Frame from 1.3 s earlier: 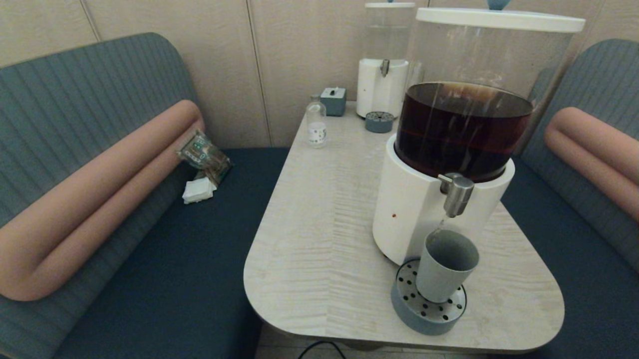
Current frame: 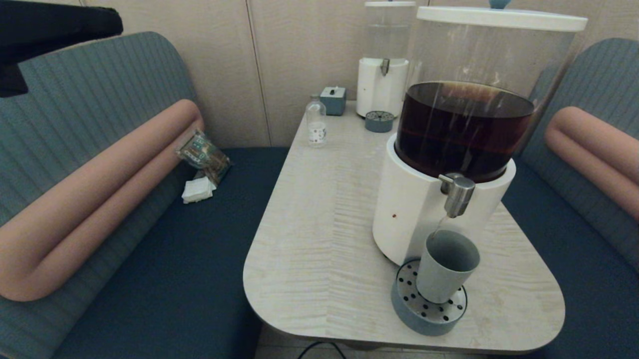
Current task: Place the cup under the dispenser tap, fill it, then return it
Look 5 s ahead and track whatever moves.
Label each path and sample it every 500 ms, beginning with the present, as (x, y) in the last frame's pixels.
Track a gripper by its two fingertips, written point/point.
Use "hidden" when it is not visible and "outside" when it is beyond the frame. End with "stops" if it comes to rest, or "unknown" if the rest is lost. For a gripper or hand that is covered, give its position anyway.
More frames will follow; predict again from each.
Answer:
robot's left gripper: (114, 16)/(114, 15) outside (234, 79)/(235, 80) (331, 134)/(331, 135) (373, 173)/(373, 175) (406, 179)/(406, 180) (417, 184)/(417, 186) (425, 177)/(425, 178) (436, 172)/(436, 173) (443, 170)/(443, 172) (450, 166)/(450, 167)

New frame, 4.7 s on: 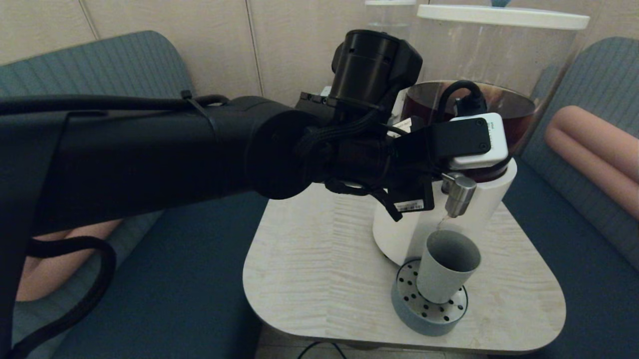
metal tap lever: (449, 178) (456, 176) (460, 176) (467, 176) stops
robot's left gripper: (445, 169)/(445, 170) (453, 164)/(453, 165) (457, 161)/(457, 163) (463, 161)/(464, 162) (464, 162)/(464, 163) (458, 161)/(459, 163) (440, 166)/(440, 167) (393, 162)/(393, 163) (306, 181)/(307, 183) (303, 182)/(304, 183) (322, 205)/(327, 211)

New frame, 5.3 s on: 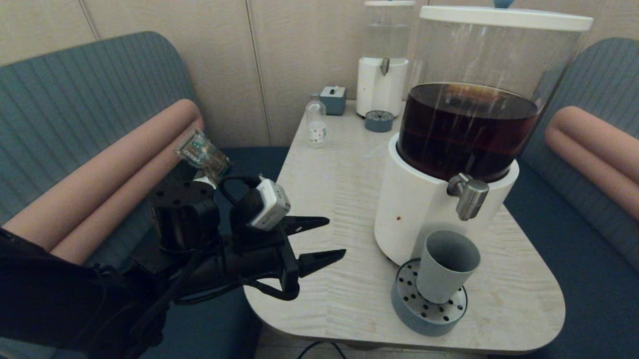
robot's left gripper: (328, 219)/(344, 247) (353, 221)/(375, 267) (390, 245)/(416, 303) (400, 250)/(427, 307) (404, 245)/(431, 299) (410, 239)/(438, 291) (421, 243)/(450, 295) (429, 244)/(459, 296) (433, 241)/(465, 292) (437, 245)/(464, 285) (445, 255)/(467, 287)

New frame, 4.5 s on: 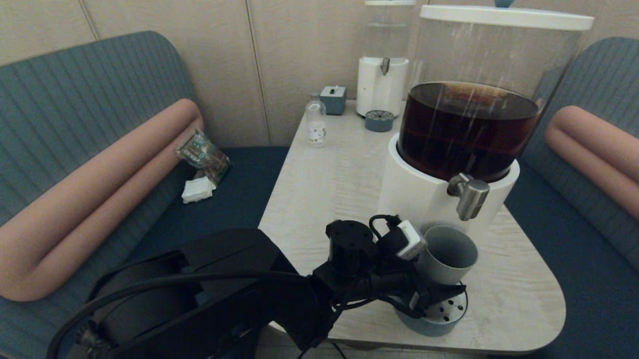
gray cup: (445, 262) (440, 266) (434, 269) (369, 230) (319, 185) (301, 183) (295, 188) (296, 192) (297, 196) stops
robot's left gripper: (438, 247)/(464, 284) (445, 255)/(466, 287) (429, 258)/(451, 290) (370, 224)/(389, 248) (317, 176)/(335, 191) (297, 172)/(313, 183) (296, 187)/(312, 197) (297, 192)/(313, 202) (294, 190)/(316, 205) (291, 195)/(315, 212) (284, 201)/(310, 219)

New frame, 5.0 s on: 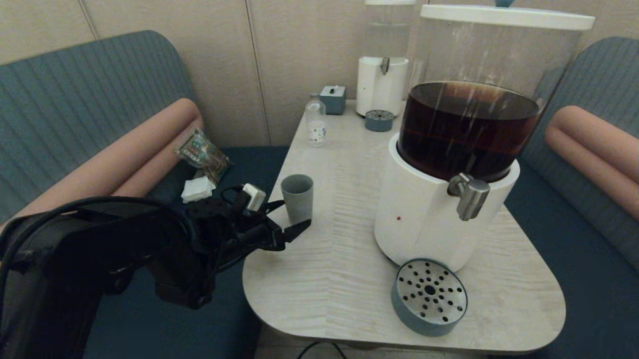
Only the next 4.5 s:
robot's left gripper: (284, 201)/(310, 219) (270, 208)/(298, 230) (254, 208)/(266, 219) (193, 185)/(194, 185) (43, 165)/(44, 165) outside outside outside outside outside

